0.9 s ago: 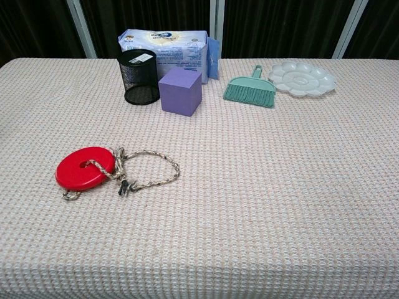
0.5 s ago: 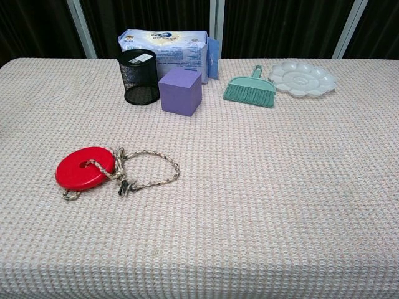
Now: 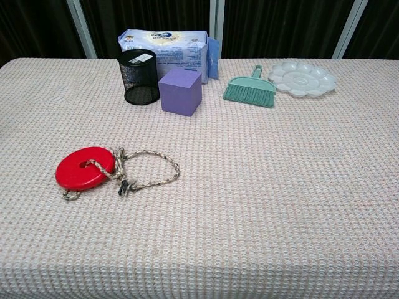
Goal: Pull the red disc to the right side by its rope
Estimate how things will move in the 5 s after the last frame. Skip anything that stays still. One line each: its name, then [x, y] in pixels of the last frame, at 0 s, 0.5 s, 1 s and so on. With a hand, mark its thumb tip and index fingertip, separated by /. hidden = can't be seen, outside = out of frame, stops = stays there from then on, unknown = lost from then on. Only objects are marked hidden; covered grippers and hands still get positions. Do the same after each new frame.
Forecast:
red disc: [85, 168] [85, 168] [85, 168] [85, 168] [85, 168] [85, 168] [85, 168] [85, 168] [85, 168] [109, 164] [212, 147]
knotted braided rope: [127, 173] [127, 173] [127, 173] [127, 173] [128, 173] [130, 173] [132, 172] [132, 171] [134, 166] [167, 147] [276, 133]
five-fingered robot hand: outside [297, 152]/[245, 80] [231, 170]/[179, 113] [189, 184]/[138, 138] [188, 191]/[143, 154] [193, 187]/[158, 163] [188, 184]/[165, 170] [185, 179]/[168, 171] [183, 159]/[179, 156] [234, 133]/[232, 131] [349, 122]/[348, 119]

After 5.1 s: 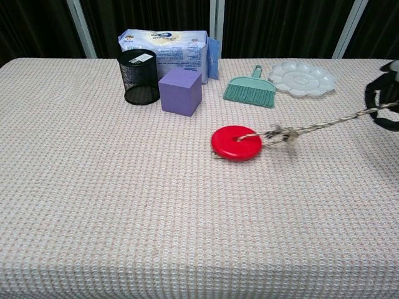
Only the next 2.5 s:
red disc: [236, 143] [312, 142] [358, 143] stops
knotted braided rope: [302, 131] [368, 135] [391, 137] [376, 131] [363, 142] [381, 168]
five-fingered robot hand: [375, 120]/[374, 118] outside outside [360, 76]/[358, 73] [391, 124]/[353, 57] outside

